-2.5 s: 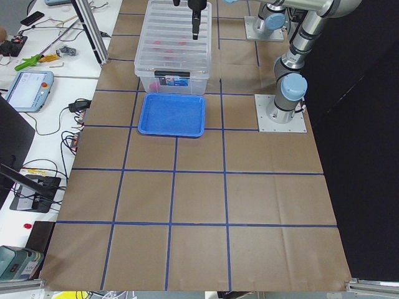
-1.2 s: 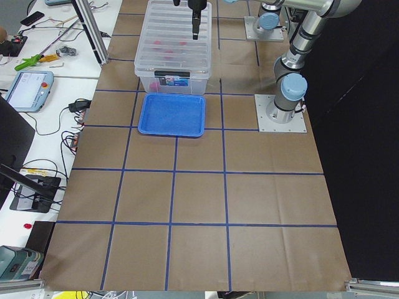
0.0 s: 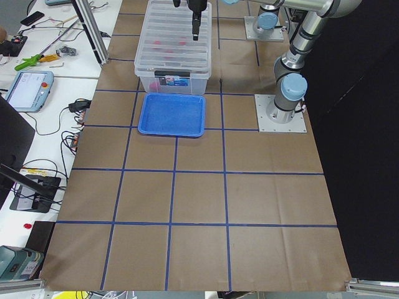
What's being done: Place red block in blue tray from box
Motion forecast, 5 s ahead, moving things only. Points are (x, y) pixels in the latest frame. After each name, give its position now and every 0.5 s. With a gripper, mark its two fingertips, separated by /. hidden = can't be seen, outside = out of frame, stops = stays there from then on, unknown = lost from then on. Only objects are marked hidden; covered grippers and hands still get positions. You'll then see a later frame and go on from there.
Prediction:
clear ribbed box lid: (175, 32) (176, 28) (176, 23) (177, 18) (177, 14) (178, 10) stops
robot's left gripper: (195, 41)/(196, 29) (193, 42)/(198, 31) (187, 47)/(200, 38) (184, 50)/(203, 47) (176, 54)/(193, 54) (171, 65)/(186, 65) (169, 70)/(183, 71) (169, 73)/(184, 74) (171, 76)/(184, 76) (174, 77)/(182, 77) (174, 68)/(180, 68)
robot's right gripper: (189, 6)/outside (189, 6)/outside (187, 1)/outside outside outside outside outside outside outside outside outside

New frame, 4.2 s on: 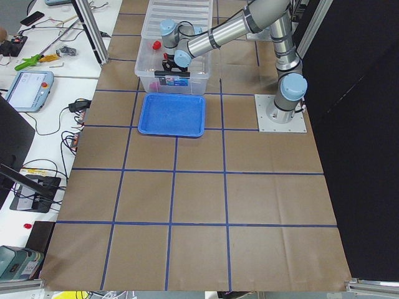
red block: hidden (176, 70) (176, 73) (176, 76) (177, 91) (177, 108) (177, 111) (176, 113) stops
robot's left gripper: (172, 76)/(183, 77) (174, 76)/(180, 76) (176, 60)/(182, 60) (175, 67)/(182, 67) (175, 92)/(182, 91) (174, 109)/(180, 109) (173, 112)/(180, 113) (167, 106)/(183, 107) (172, 83)/(190, 80) (181, 56)/(198, 50) (181, 45)/(193, 36)

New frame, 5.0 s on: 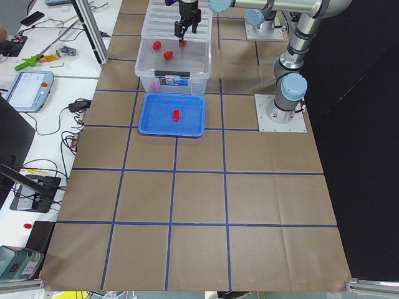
clear ribbed box lid: (178, 9) (178, 11) (177, 14) (177, 17) (176, 21) (176, 26) (175, 30) (175, 32) stops
robot's left gripper: (182, 44)/(193, 35) (187, 41)/(189, 29) stops
robot's right gripper: outside outside outside outside outside outside (188, 3)/outside (188, 4)/outside (187, 2)/outside outside outside

